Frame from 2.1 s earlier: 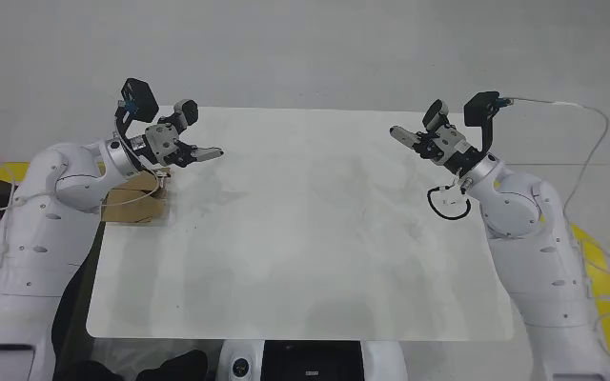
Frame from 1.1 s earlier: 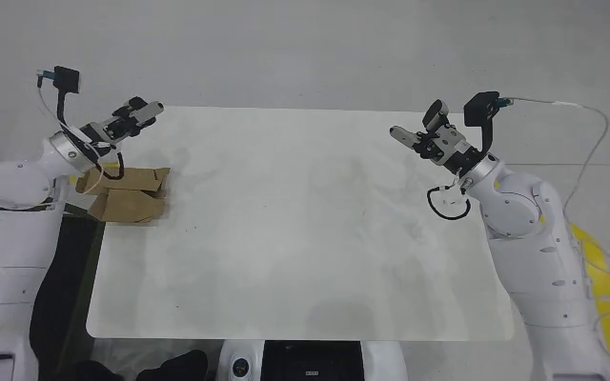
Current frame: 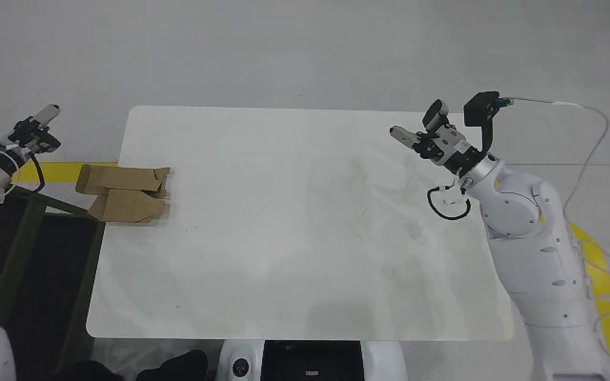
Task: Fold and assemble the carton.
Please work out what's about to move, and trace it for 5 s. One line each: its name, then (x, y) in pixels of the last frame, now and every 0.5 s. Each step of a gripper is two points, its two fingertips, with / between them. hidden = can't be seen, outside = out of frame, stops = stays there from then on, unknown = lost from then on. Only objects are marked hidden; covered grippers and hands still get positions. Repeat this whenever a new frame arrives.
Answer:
brown cardboard carton: (126, 192) (126, 192) (127, 191) (128, 185) (129, 156) (152, 104) (201, 83) (249, 107) (274, 146) (282, 168) (284, 179)
robot's left gripper: (50, 137)/(55, 106) (54, 175)/(74, 144) (76, 190)/(98, 163) (90, 177)/(98, 167) (80, 131)/(81, 131) (103, 73)/(103, 73) (151, 22)/(151, 21) (220, 57)/(220, 57) (256, 93)/(256, 93) (268, 115)/(268, 116) (270, 123)/(270, 123)
robot's right gripper: (391, 132)/(425, 106) (391, 132)/(425, 106) (391, 132)/(425, 106) (391, 132)/(425, 106) (391, 132)/(425, 106) (391, 132)/(425, 106) (391, 132)/(425, 106) (391, 132)/(425, 106) (391, 132)/(425, 106) (391, 132)/(425, 106) (357, 152)/(376, 129)

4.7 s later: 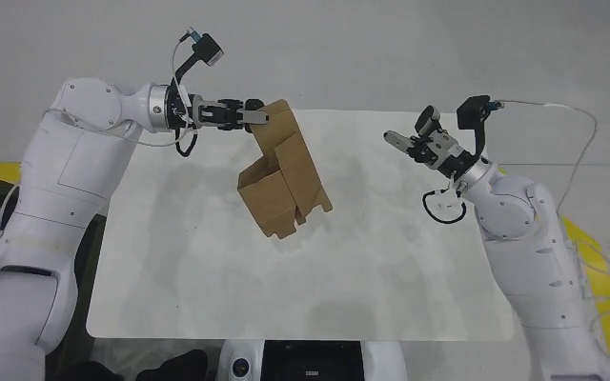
brown cardboard carton: (282, 173) (286, 183) (288, 201) (288, 202) (287, 205) (292, 190) (300, 164) (304, 141) (307, 139) (306, 138) (306, 161)
robot's left gripper: (269, 118)/(269, 118) (275, 129)/(275, 129) (279, 141)/(279, 141) (281, 148)/(281, 148) (281, 151)/(281, 151) (271, 135)/(267, 132) (249, 118)/(245, 120) (265, 143)/(260, 146) (277, 160)/(271, 158) (279, 162)/(279, 162) (270, 166)/(270, 166)
robot's right gripper: (385, 137)/(416, 112) (340, 165)/(352, 141) (319, 191)/(318, 163) (299, 209)/(296, 181) (289, 203)/(288, 196) (289, 198)/(288, 198) (310, 147)/(310, 146) (314, 133)/(314, 133) (315, 130)/(315, 130) (313, 130)/(313, 130) (330, 144)/(326, 143)

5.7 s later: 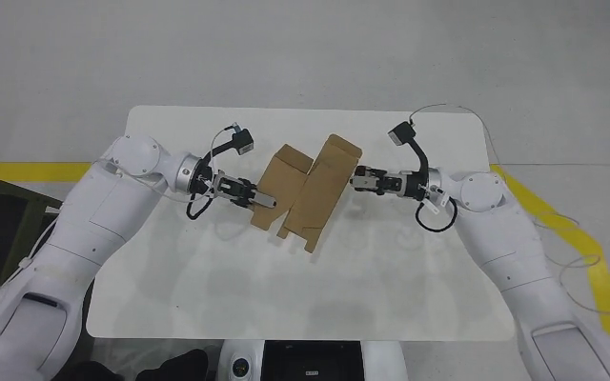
brown cardboard carton: (306, 192) (310, 203) (310, 202) (308, 185) (307, 160) (309, 146) (308, 145) (305, 146) (304, 146) (301, 143) (296, 140)
robot's left gripper: (276, 204)/(276, 204) (279, 215)/(279, 215) (278, 215)/(279, 215) (269, 188)/(268, 182) (264, 157)/(251, 135) (265, 156)/(246, 126) (260, 145)/(237, 113) (260, 146)/(243, 115) (263, 142)/(259, 128) (266, 146)/(266, 141) (265, 144)/(265, 144)
robot's right gripper: (353, 182)/(350, 177) (342, 184)/(340, 178) (332, 181)/(332, 181) (335, 164)/(335, 164) (337, 138)/(337, 138) (339, 131)/(339, 131) (334, 135)/(334, 135) (330, 135)/(330, 135) stops

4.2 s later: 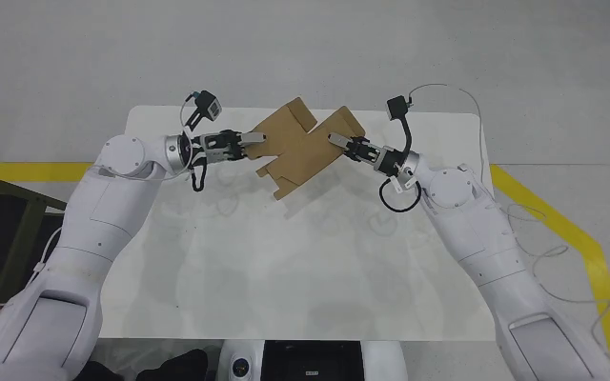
brown cardboard carton: (304, 146) (299, 142) (294, 138) (283, 160) (292, 185) (291, 188) (291, 191) (295, 190) (300, 191) stops
robot's left gripper: (266, 144)/(264, 136) (266, 147)/(266, 144) (262, 139)/(262, 139) (265, 159)/(265, 159) (277, 183)/(277, 183) (274, 185)/(274, 185) (276, 189)/(276, 189) (274, 190)/(274, 190) (274, 192)/(274, 192) (275, 194)/(275, 194) (271, 185)/(266, 185)
robot's right gripper: (329, 135)/(329, 136) (329, 136)/(329, 136) (336, 141)/(339, 142) (339, 175)/(335, 160) (315, 183)/(312, 170) (306, 184)/(305, 175) (304, 180)/(304, 176) (300, 177)/(299, 175) (293, 186)/(293, 184) stops

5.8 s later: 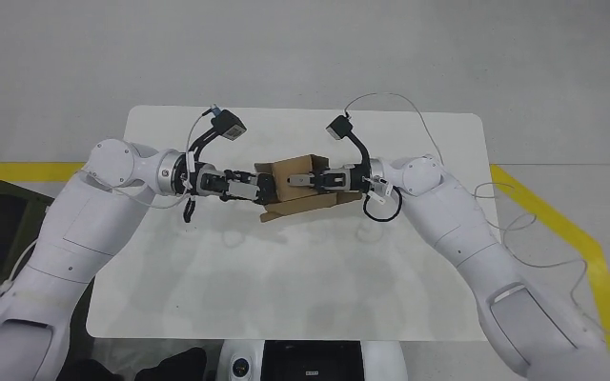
brown cardboard carton: (303, 187) (295, 190) (302, 183) (302, 188) (295, 192) (303, 178) (303, 167) (301, 163) (298, 159) (295, 155) (313, 163)
robot's left gripper: (274, 191)/(256, 194) (276, 188)/(264, 193) (275, 185)/(262, 190) (266, 176)/(256, 177) (267, 176)/(257, 177) (269, 180)/(259, 182) (274, 189)/(264, 194) (276, 191)/(266, 196) (276, 192)/(267, 197) (275, 189)/(265, 193) (244, 158)/(242, 159)
robot's right gripper: (288, 180)/(288, 180) (280, 184)/(280, 184) (287, 176)/(287, 176) (289, 182)/(289, 181) (281, 191)/(281, 191) (290, 174)/(290, 174) (293, 160)/(293, 160) (290, 154)/(290, 153) (282, 159)/(282, 159) (284, 155)/(284, 155) (309, 159)/(309, 159)

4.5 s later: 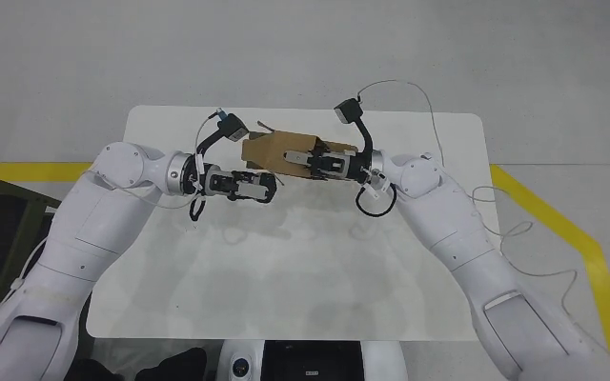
brown cardboard carton: (295, 155) (313, 163) (308, 172) (296, 174) (289, 181) (294, 171) (300, 161) (297, 161) (293, 163) (288, 165) (284, 179)
robot's left gripper: (275, 189)/(265, 193) (244, 158)/(242, 159) (244, 162)/(257, 174) (250, 165)/(262, 179) (250, 164)/(261, 177) (251, 164)/(262, 177) (249, 163)/(260, 175) (253, 171)/(265, 185) (251, 164)/(261, 176) (253, 166)/(263, 178) (231, 142)/(242, 148)
robot's right gripper: (284, 155)/(284, 155) (309, 159)/(309, 159) (302, 169)/(302, 169) (290, 174)/(290, 173) (279, 182)/(279, 182) (275, 184)/(275, 184) (286, 167)/(286, 167) (291, 154)/(291, 154) (276, 167)/(276, 167) (276, 167)/(276, 167) (276, 179)/(276, 179)

